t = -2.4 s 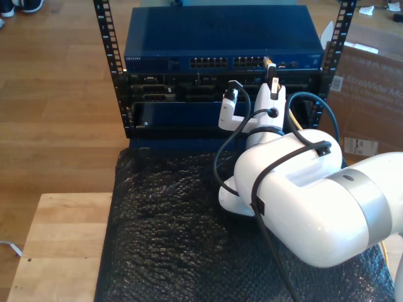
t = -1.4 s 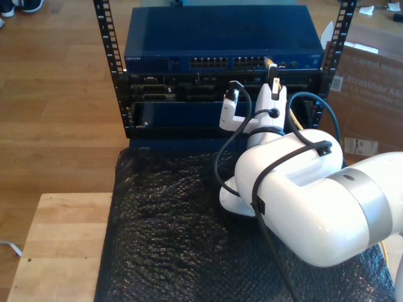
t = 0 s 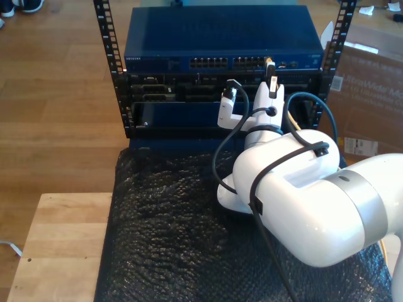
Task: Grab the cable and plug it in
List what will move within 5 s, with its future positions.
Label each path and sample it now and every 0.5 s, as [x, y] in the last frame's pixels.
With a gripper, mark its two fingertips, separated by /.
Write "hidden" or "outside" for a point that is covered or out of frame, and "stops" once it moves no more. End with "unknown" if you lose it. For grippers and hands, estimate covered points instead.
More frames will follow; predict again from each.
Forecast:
robot's right gripper: [273, 71]/[273, 68] [271, 70]/[272, 67] [269, 72]/[270, 66] [264, 87]/[266, 74] [291, 98]/[297, 70] [347, 135]/[353, 98] outside outside outside outside outside

